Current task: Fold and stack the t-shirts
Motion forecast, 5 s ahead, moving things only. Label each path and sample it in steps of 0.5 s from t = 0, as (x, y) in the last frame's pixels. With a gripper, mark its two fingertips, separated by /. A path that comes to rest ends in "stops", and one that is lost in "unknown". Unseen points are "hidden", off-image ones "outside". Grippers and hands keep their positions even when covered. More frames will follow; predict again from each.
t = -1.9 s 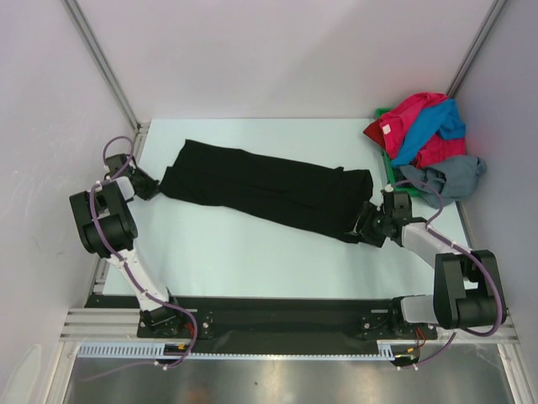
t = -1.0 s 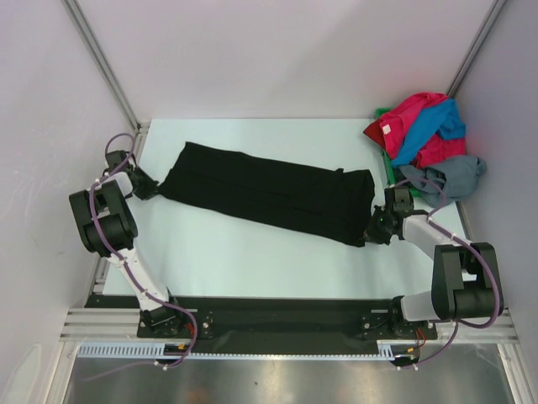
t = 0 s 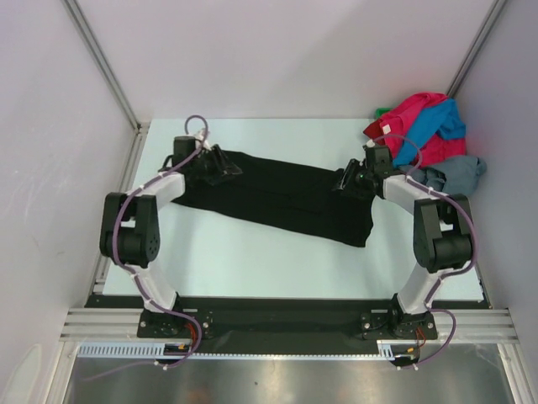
robot's left gripper: (234, 175)/(241, 171) (299, 201)/(304, 199) (323, 206)/(331, 204) (324, 200)/(333, 202) (315, 207)/(324, 211) (319, 207)/(321, 208) (319, 206)/(319, 206) (313, 198)/(313, 198) (312, 194)/(312, 194) (294, 183)/(294, 183) (289, 198)/(289, 198)
robot's right gripper: (334, 189)/(341, 192) (329, 187)/(337, 192) (339, 182)/(347, 186) (349, 186)/(358, 192) (343, 179)/(354, 186) (336, 171)/(347, 178) (336, 166)/(346, 172) (340, 171)/(340, 171) (343, 166)/(343, 166) (343, 179)/(343, 179) (339, 194)/(339, 194)

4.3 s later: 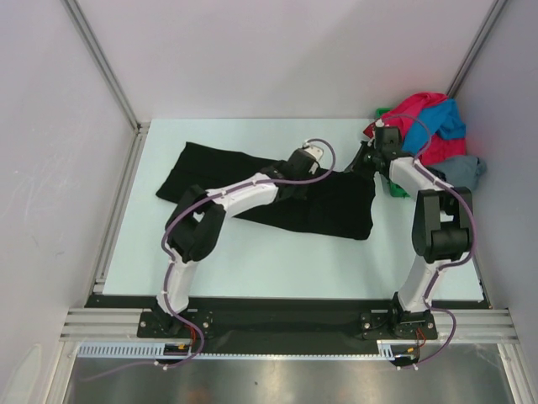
robot's left gripper: (301, 189)/(301, 189) (291, 191)/(291, 191) (283, 200)/(289, 203) (263, 185)/(274, 187) (200, 184)/(206, 179) (189, 193)/(194, 188) (187, 194)/(193, 188) (265, 188)/(272, 186) (286, 188)/(293, 186) (282, 194)/(291, 191) (289, 195)/(291, 194)
robot's right gripper: (346, 172)/(346, 172) (340, 191)/(340, 191) (337, 209)/(341, 211) (352, 209)/(368, 218) (354, 220)/(365, 226) (360, 227)/(361, 228) (364, 230)/(369, 233) (352, 200)/(367, 208) (338, 192)/(347, 196) (337, 194)/(348, 196) (342, 198)/(345, 198)

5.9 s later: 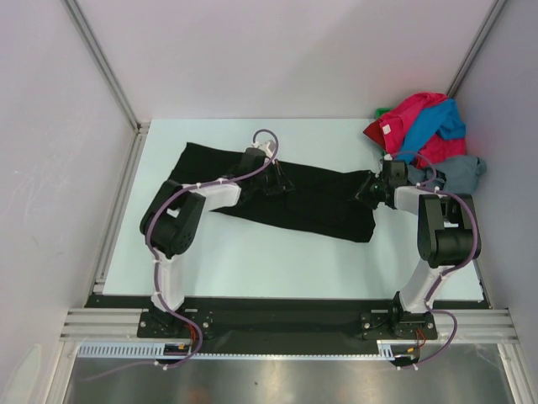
black t-shirt: (271, 192) (271, 192) (271, 192) (271, 192) (271, 192) (271, 192) (271, 192) (270, 192) (265, 191) (254, 187) (262, 191)
robot's left gripper: (293, 187)/(293, 187) (274, 189)/(287, 187) (296, 193)/(298, 193) (284, 191)/(291, 190) (176, 185)/(192, 173) (158, 210)/(170, 194) (158, 200)/(164, 191) (163, 201)/(163, 201) (157, 217)/(157, 217) (189, 236)/(189, 236) (227, 263)/(227, 263)
robot's right gripper: (350, 199)/(350, 199) (356, 196)/(363, 199) (335, 195)/(340, 198) (345, 199)/(352, 203) (352, 190)/(371, 202) (349, 226)/(366, 241) (349, 232)/(362, 248) (352, 227)/(360, 239) (349, 207)/(351, 209) (335, 167)/(337, 168) (335, 153)/(337, 155)

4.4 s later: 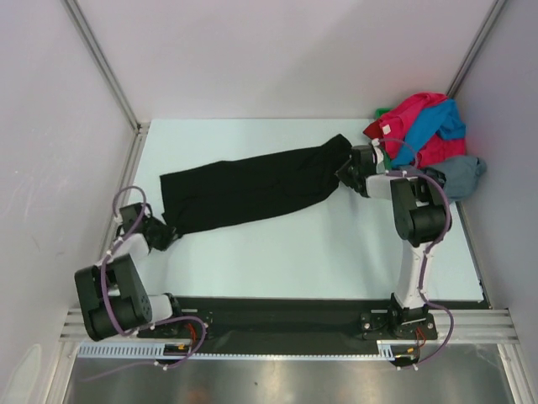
black t-shirt: (252, 187) (261, 189) (273, 201) (298, 210) (303, 215) stops
robot's left gripper: (178, 235)/(178, 235) (219, 252)/(219, 252) (264, 287)/(264, 287) (320, 299)/(320, 299) (319, 305)/(332, 316) (267, 213)/(286, 221) (235, 249)/(252, 249) (243, 268)/(255, 267) (256, 274)/(265, 275) (259, 279)/(260, 279) (253, 282)/(260, 282)
robot's right gripper: (337, 173)/(338, 174) (335, 155)/(337, 157) (339, 147)/(340, 148) (340, 132)/(342, 133) (342, 124)/(350, 130) (353, 127)/(369, 134) (326, 211)/(345, 214) (332, 275)/(346, 279) (333, 299)/(343, 302) (333, 300)/(337, 302) (333, 300)/(337, 302)

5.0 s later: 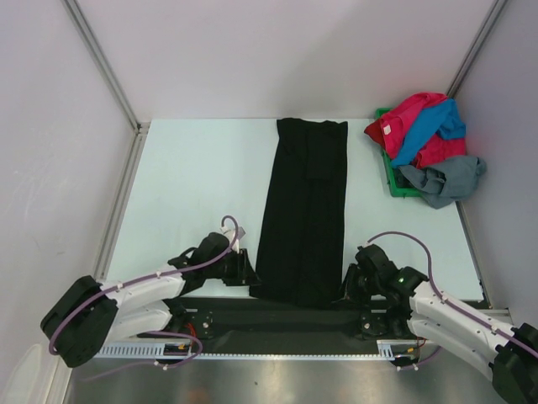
black t-shirt: (304, 215) (304, 220) (305, 220) (305, 191) (305, 185) stops
robot's left gripper: (254, 282)/(260, 282) (261, 298)/(261, 298) (268, 288)/(268, 288) (283, 203)/(283, 203) (275, 190)/(275, 190) (272, 189)/(272, 189) (255, 186)/(265, 183) (283, 213)/(289, 212) (289, 177)/(294, 175) (273, 182)/(279, 181) (269, 227)/(274, 225)
robot's right gripper: (334, 300)/(336, 301) (339, 288)/(339, 288) (348, 285)/(348, 285) (342, 207)/(342, 207) (340, 192)/(340, 192) (341, 196)/(341, 196) (352, 184)/(360, 189) (314, 212)/(322, 213) (308, 188)/(317, 189) (324, 171)/(336, 173) (339, 232)/(340, 232)

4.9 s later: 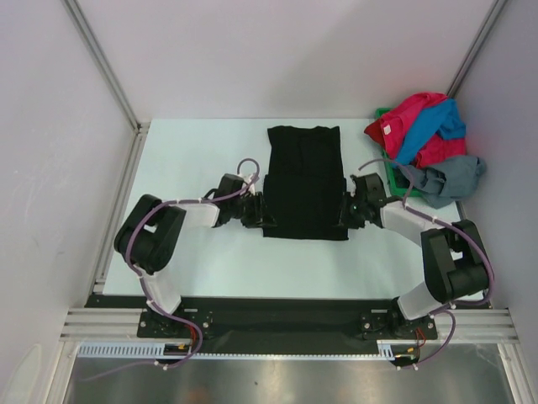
black t-shirt: (305, 184) (305, 185) (305, 185) (305, 183) (305, 183) (305, 183) (305, 183) (305, 183) (305, 183) (306, 186) (308, 198)
robot's left gripper: (271, 224)/(276, 223) (259, 225)/(267, 223) (282, 187)/(286, 186) (270, 175)/(275, 172) (249, 209)/(262, 202) (260, 243)/(267, 231) (269, 236)/(271, 227) (268, 236)/(270, 229) (267, 233)/(268, 228) (268, 231)/(268, 231) (273, 244)/(273, 244)
robot's right gripper: (334, 223)/(337, 224) (348, 228)/(352, 229) (329, 181)/(334, 184) (345, 172)/(353, 177) (345, 203)/(359, 213) (343, 234)/(350, 248) (347, 232)/(350, 242) (343, 233)/(346, 243) (343, 230)/(345, 239) (345, 237)/(345, 237) (351, 256)/(351, 256)

